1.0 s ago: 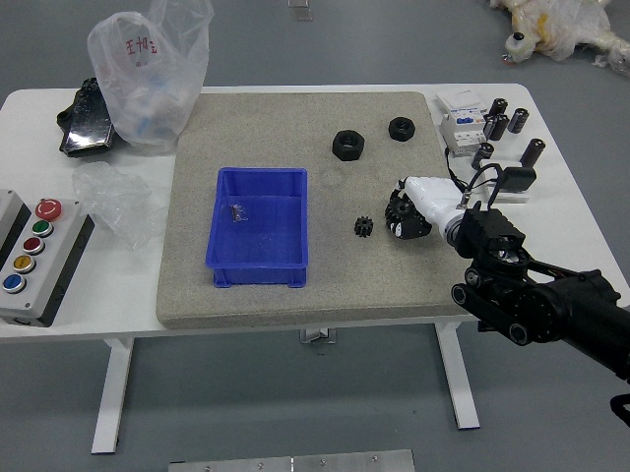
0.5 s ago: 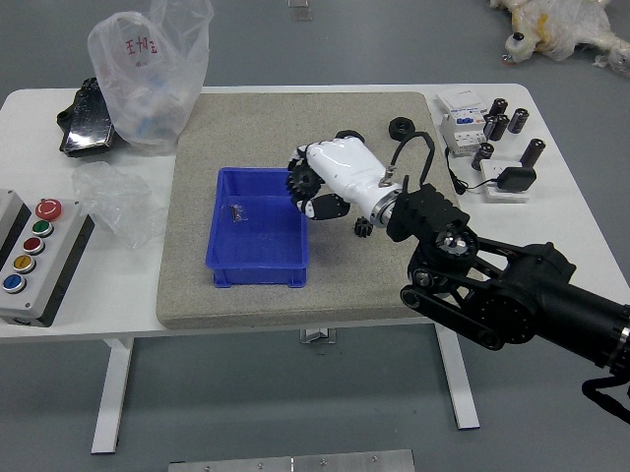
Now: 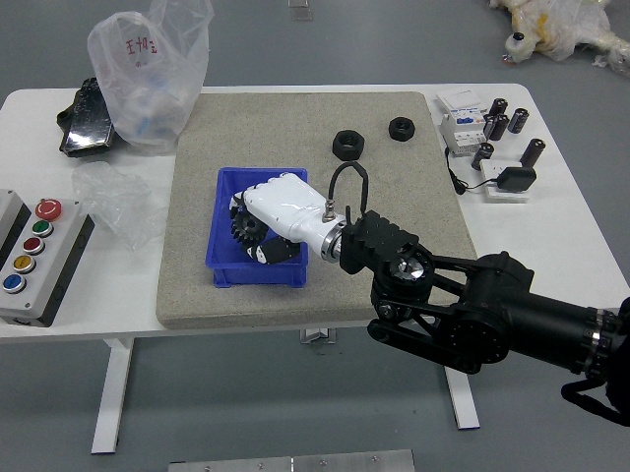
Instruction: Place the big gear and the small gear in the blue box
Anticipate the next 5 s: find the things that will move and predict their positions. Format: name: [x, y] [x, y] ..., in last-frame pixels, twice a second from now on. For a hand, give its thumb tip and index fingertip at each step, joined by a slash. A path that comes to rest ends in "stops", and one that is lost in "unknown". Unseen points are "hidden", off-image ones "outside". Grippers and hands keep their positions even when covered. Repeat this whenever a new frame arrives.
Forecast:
big black gear: [248, 229] [226, 259] [218, 267] stops
small black gear: hidden hidden [363, 226] [363, 226] [364, 226] [340, 221] [285, 211] [263, 235] [275, 230] hidden [278, 228]
blue plastic box: [259, 226] [248, 231] [244, 234] stops
white five-fingered robot hand: [250, 250]/[233, 211] [243, 256]/[228, 204] [272, 202]/[272, 142] [328, 222]/[332, 178] [352, 233]/[352, 204] [338, 233]/[333, 210] [285, 225]/[276, 198] [265, 249]/[253, 224] [253, 244]/[241, 211] [307, 201]/[300, 171] [407, 163]/[400, 158]

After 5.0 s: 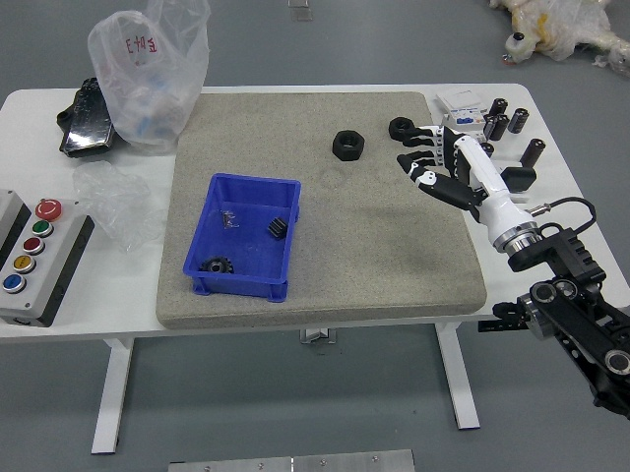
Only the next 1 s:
white five-fingered robot hand: [405, 163]/[398, 158] [437, 153]/[426, 153] [493, 134]/[474, 132]

